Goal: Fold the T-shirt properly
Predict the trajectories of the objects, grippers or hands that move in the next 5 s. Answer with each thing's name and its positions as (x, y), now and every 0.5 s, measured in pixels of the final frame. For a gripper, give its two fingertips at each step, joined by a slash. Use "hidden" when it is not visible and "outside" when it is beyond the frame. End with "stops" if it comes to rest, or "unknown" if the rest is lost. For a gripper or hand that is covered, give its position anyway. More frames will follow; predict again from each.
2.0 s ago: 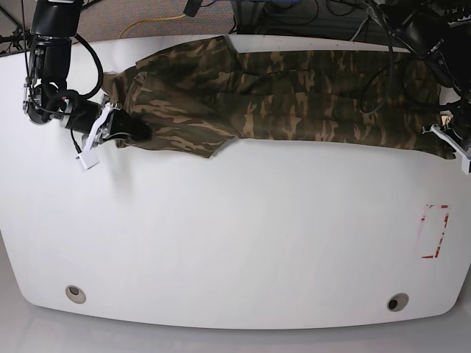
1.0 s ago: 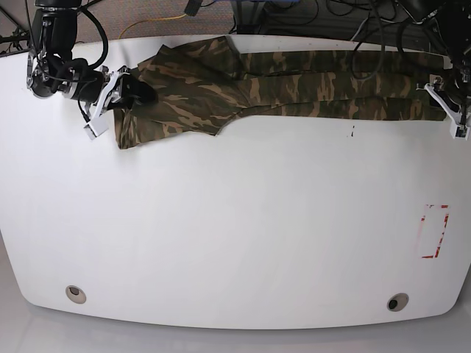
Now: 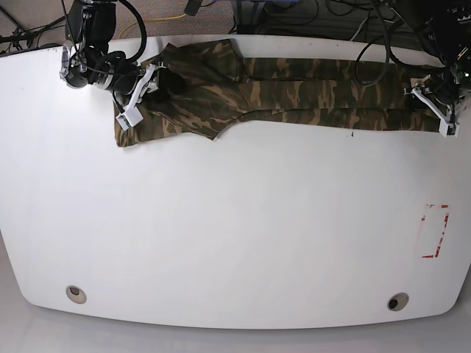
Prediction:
camouflage T-shirt: (269, 93) (262, 107) (255, 120) (252, 125) (252, 125) (252, 125) (252, 124) (224, 128) (208, 129) stops
robot's left gripper: (433, 107)/(413, 107) (411, 132)/(390, 131) (419, 132)/(400, 133) (440, 120)/(421, 122) (423, 120)/(403, 120) (417, 129)/(399, 131) (408, 127)/(406, 127) (334, 157)/(332, 156) (265, 152)/(263, 150) (252, 151)/(239, 136) (258, 177)/(240, 160)
robot's right gripper: (183, 95)/(169, 101) (135, 133)/(121, 134) (130, 130)/(115, 132) (131, 128)/(116, 131) (135, 128)/(120, 130) stops

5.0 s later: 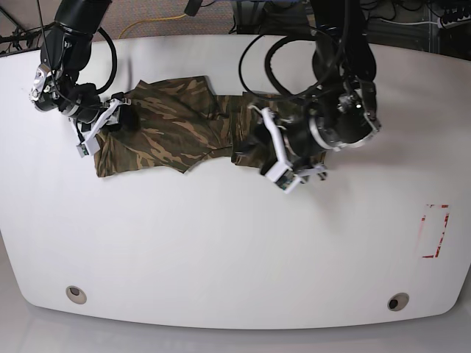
camouflage T-shirt: (206, 128) (208, 129) (210, 129) (210, 130) (215, 135) (221, 142) (228, 149) stops
robot's left gripper: (258, 177)/(240, 160) (337, 146)/(329, 143) (336, 146)/(330, 144) (336, 145)/(331, 143) (325, 144)/(320, 143) (285, 138)/(280, 137) (284, 138)/(279, 137) (283, 151)/(278, 149) (359, 161)/(354, 158) (335, 170)/(330, 167) (319, 168)/(314, 164)
robot's right gripper: (134, 129)/(120, 131) (92, 155)/(72, 152) (108, 149)/(92, 142) (136, 145)/(132, 144) (122, 149)/(120, 150) (186, 159)/(184, 160) (229, 164)/(226, 166) (265, 144)/(246, 165) (272, 150)/(253, 171) (306, 142)/(289, 162) (297, 190)/(278, 209)

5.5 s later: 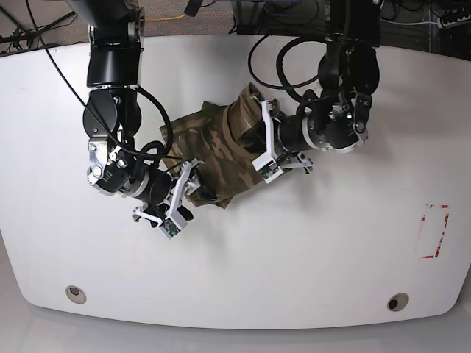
camouflage T-shirt: (227, 148) (230, 152) (245, 160) (264, 161) (277, 159) (284, 157) (290, 156) (290, 156) (290, 153) stops
robot's left gripper: (250, 156)/(246, 151) (258, 154)/(254, 149) (283, 196)/(279, 192) (308, 250)/(303, 246) (302, 188)/(297, 184) (295, 164)/(290, 160) (332, 181)/(327, 178) (345, 154)/(339, 151) (334, 134)/(329, 131) (330, 130)/(325, 127) (330, 129)/(325, 126)
robot's right gripper: (215, 203)/(194, 219) (198, 188)/(188, 193) (204, 168)/(195, 174) (242, 137)/(233, 145) (226, 159)/(217, 168) (237, 129)/(228, 137) (246, 126)/(237, 135) (220, 200)/(200, 213) (254, 208)/(236, 216) (265, 203)/(248, 210) (267, 201)/(264, 202)

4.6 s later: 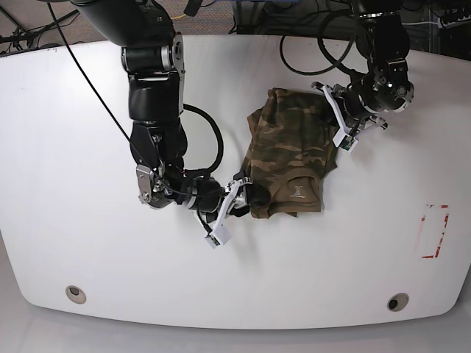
camouflage T-shirt: (290, 152) (291, 151) (290, 152) (288, 152) (288, 153) (290, 153) (285, 155) (272, 159) (270, 160) (265, 162) (339, 152)
robot's left gripper: (330, 129)/(325, 127) (330, 129)/(325, 126) (330, 129)/(325, 127) (330, 129)/(325, 126) (332, 157)/(327, 154) (372, 163)/(366, 162) (377, 163)/(371, 162) (343, 166)/(337, 163) (288, 197)/(276, 192) (278, 183)/(259, 179) (349, 192)/(330, 189)
robot's right gripper: (265, 204)/(248, 211) (266, 200)/(265, 200) (247, 218)/(247, 218) (222, 219)/(221, 219) (232, 210)/(219, 217) (279, 182)/(266, 192) (247, 181)/(236, 184) (241, 178)/(230, 184) (201, 207)/(190, 212) (174, 199)/(163, 202) (171, 205)/(160, 209)

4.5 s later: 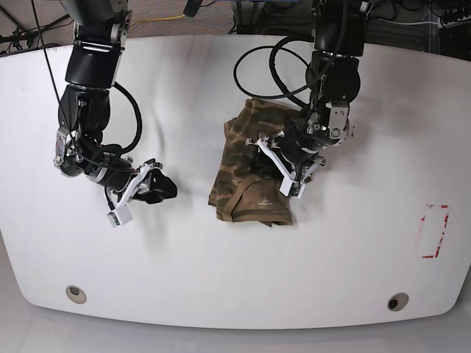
camouflage T-shirt: (265, 162) (339, 152) (413, 143) (459, 136) stops
robot's left gripper: (278, 183)/(259, 179) (349, 192)/(330, 189) (450, 169)/(433, 166) outside/(462, 164) (432, 210)/(412, 203) (369, 171)/(346, 167) (345, 87)/(323, 83) (340, 20)/(322, 16) outside (331, 9)/(318, 8) (329, 3)/(316, 3)
robot's right gripper: (174, 199)/(163, 202) (171, 205)/(160, 209) (173, 205)/(161, 210) (175, 197)/(163, 203) (146, 195)/(131, 202) (144, 161)/(129, 167) (137, 88)/(122, 94) (140, 24)/(128, 28) outside (172, 0)/(163, 0) (161, 2)/(151, 2)

